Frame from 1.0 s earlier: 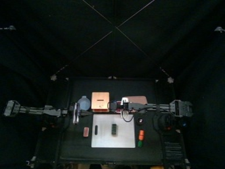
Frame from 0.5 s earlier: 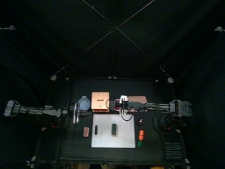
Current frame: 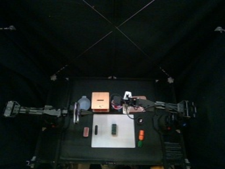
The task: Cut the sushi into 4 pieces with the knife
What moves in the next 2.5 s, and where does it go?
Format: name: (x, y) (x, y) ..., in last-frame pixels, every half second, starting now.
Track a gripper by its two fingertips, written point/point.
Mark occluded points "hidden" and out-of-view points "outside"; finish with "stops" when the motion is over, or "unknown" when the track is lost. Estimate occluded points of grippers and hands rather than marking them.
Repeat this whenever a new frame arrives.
red knife: (117, 108) (116, 110) (116, 112) (115, 114) stops
left gripper: (93, 113)/(93, 113) (96, 115)/(96, 111) (99, 117)/(99, 110) (103, 119)/(103, 110) (108, 119)/(108, 111) (109, 116)/(109, 113)
right gripper: (116, 105)/(116, 107) (118, 108)/(118, 109) (120, 110)/(120, 112) (122, 113)/(122, 114) stops

